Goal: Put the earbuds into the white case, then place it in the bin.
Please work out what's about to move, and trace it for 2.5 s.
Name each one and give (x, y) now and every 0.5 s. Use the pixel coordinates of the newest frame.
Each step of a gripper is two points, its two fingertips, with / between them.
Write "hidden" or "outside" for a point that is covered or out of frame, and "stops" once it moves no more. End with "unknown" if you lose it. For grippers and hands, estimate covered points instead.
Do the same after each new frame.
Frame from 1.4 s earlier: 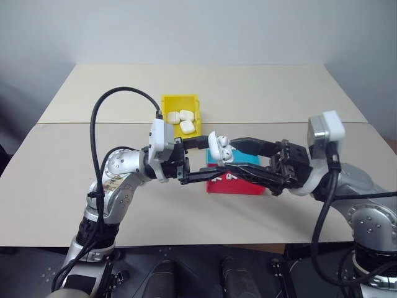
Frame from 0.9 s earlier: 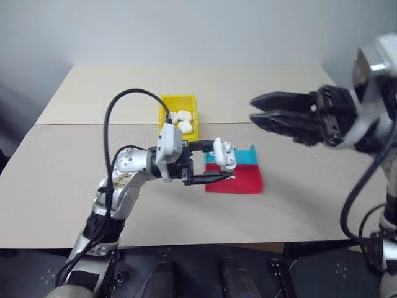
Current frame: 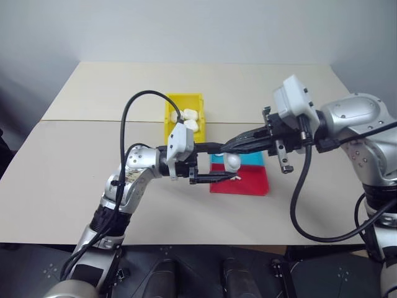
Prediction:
white earbud case: (231, 161) hidden hidden hidden hidden (177, 133)
left gripper: (231, 148)/(238, 174) (212, 139)/(221, 159) (187, 131)/(199, 141) (170, 126)/(188, 130) (147, 141)/(162, 159) (127, 159)/(135, 189)
right gripper: (220, 148)/(221, 150) (233, 130)/(234, 132) (246, 114)/(247, 116) (255, 107)/(255, 110) (305, 145)/(305, 148) (350, 176)/(351, 178)

